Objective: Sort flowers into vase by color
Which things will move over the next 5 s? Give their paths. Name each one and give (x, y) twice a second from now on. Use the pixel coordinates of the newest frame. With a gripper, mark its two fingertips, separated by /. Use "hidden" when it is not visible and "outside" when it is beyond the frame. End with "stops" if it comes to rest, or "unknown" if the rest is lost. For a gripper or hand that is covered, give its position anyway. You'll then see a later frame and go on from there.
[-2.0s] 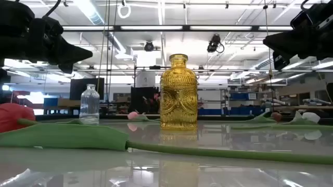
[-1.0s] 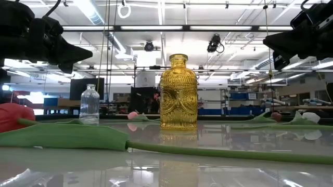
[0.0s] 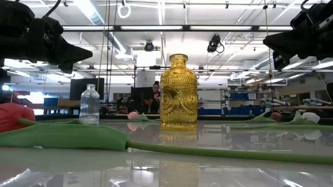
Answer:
white tulip: (291, 121) (291, 121) (291, 121) (291, 121) (291, 121) (291, 121) (291, 121) (291, 121) (290, 121) (274, 111) (213, 66)
robot's left gripper: (91, 55)/(91, 54) (92, 56)/(92, 54) (94, 49)/(94, 47) (94, 48)/(94, 46) (103, 29)/(103, 27) (112, 37)/(112, 35) (111, 55)/(113, 50) (117, 62)/(119, 57) (117, 62)/(119, 57) (120, 59)/(122, 54) (127, 47)/(129, 42)
robot's right gripper: (264, 41)/(262, 43) (264, 41)/(262, 43) (259, 25)/(258, 29) (254, 49)/(254, 52) (230, 32)/(231, 35) (209, 41)/(211, 46) (258, 83)/(277, 88) (284, 112)/(308, 114) (289, 127)/(305, 128) (268, 115)/(270, 115) (200, 52)/(201, 52)

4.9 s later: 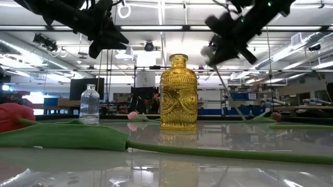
white tulip: (220, 75) (186, 29) (180, 28) (178, 33) (177, 37) (176, 42) (178, 49) stops
robot's left gripper: (127, 48)/(129, 42) (128, 44)/(129, 38) (130, 37)/(131, 30) (130, 37)/(132, 30) (131, 36)/(132, 29) (132, 33)/(133, 25) (129, 37)/(130, 29) (120, 52)/(120, 46) (100, 59)/(102, 54) (74, 50)/(77, 46) (81, 65)/(85, 62)
robot's right gripper: (209, 64)/(210, 65) (184, 6)/(184, 7) outside outside (173, 2)/(174, 3) (168, 5)/(168, 8) (170, 17)/(173, 27) (181, 6)/(186, 23) (195, 11)/(202, 29) outside (254, 32)/(267, 47)

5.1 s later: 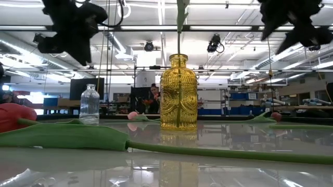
long-stemmed tulip with broad leaves: (308, 127) (308, 127) (308, 127) (305, 127) (301, 126) (301, 126) (280, 101) (226, 41) (193, 5) (187, 4) (185, 4)
robot's left gripper: (88, 65)/(92, 62) (98, 59)/(102, 55) (97, 62)/(98, 59) (94, 63)/(94, 61) (94, 63)/(95, 60) (94, 63)/(95, 60) (95, 63)/(96, 60) (105, 24)/(105, 22) outside outside outside
robot's right gripper: (262, 43)/(276, 56) outside outside outside outside outside outside outside outside outside outside

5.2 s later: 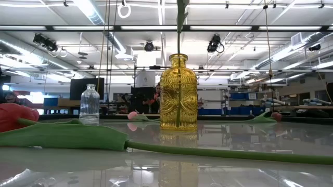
long-stemmed tulip with broad leaves: (185, 4) (185, 4) (185, 4) (185, 3) hidden hidden hidden hidden hidden (191, 27) (187, 29)

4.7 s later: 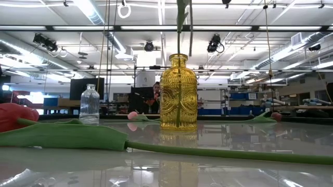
long-stemmed tulip with broad leaves: (191, 27) (183, 32) (178, 38) (179, 44) (180, 47) (187, 47) stops
robot's left gripper: outside outside outside (82, 5)/outside (82, 4)/outside (83, 6)/outside (85, 6)/outside outside (116, 20)/(124, 11) (126, 49)/(129, 44) (129, 59)/(130, 55)
robot's right gripper: outside outside outside outside outside outside outside (228, 8)/(234, 19) (240, 66)/(251, 70) (249, 102)/(262, 104) (245, 113)/(256, 115)

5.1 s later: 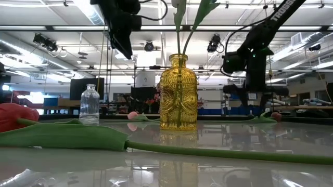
dusky pink tulip: (255, 119) (253, 114) (234, 79) (216, 29) hidden hidden (173, 30) (180, 40) (182, 48) stops
robot's left gripper: (130, 59)/(131, 56) (135, 58)/(135, 54) (135, 57)/(137, 53) (138, 53)/(141, 47) (136, 37)/(140, 29) (127, 21)/(130, 10) (123, 20)/(127, 10) (123, 21)/(127, 10) (123, 21)/(127, 10) (120, 12)/(124, 0) outside
robot's right gripper: (246, 116)/(257, 117) (252, 122)/(257, 122) (229, 89)/(230, 89) outside outside outside outside outside outside outside outside

